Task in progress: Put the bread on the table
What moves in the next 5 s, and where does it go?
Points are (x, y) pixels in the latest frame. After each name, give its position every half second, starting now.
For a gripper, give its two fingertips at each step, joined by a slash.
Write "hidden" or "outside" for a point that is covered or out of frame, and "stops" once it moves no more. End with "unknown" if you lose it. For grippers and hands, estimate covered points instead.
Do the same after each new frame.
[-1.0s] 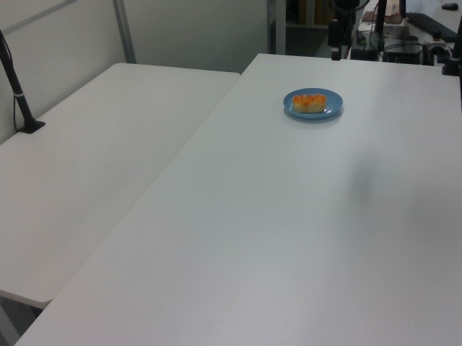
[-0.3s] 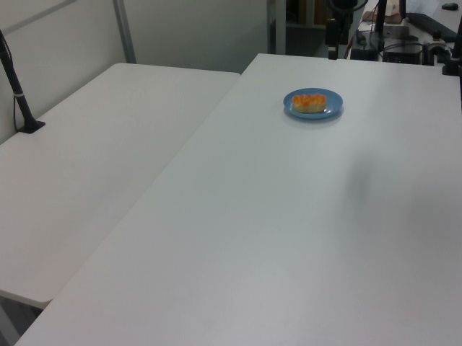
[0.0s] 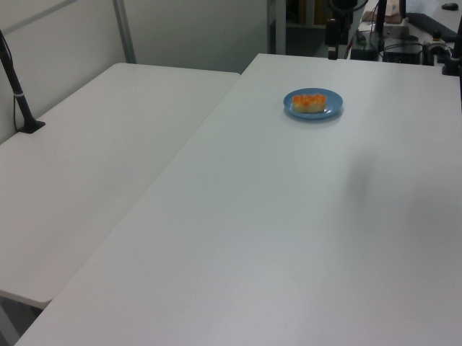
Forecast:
orange-topped bread roll: (310, 103) (310, 103) (310, 103) (310, 103) (310, 103) (310, 103) (309, 104) (307, 99) (294, 104) (283, 129) (282, 144)
gripper: (343, 46)/(333, 60) (336, 54)/(327, 68) (329, 62)/(320, 75) (324, 77)/(315, 92) (318, 86)/(311, 100) (313, 92)/(307, 106) (309, 99)/(305, 107) (305, 99)/(304, 101) (295, 93)/(294, 95) (281, 129)/(278, 133) (285, 121)/(274, 136)

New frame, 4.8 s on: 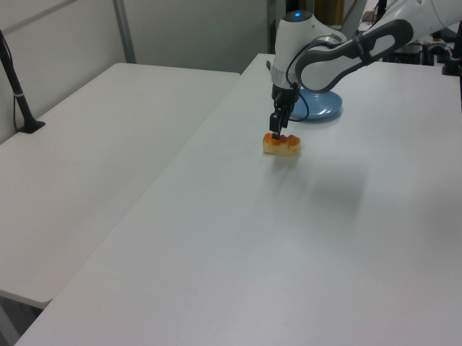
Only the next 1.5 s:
gripper: (283, 128)/(276, 139) (290, 108)/(279, 124) (318, 72)/(308, 88) (345, 44)/(333, 59)

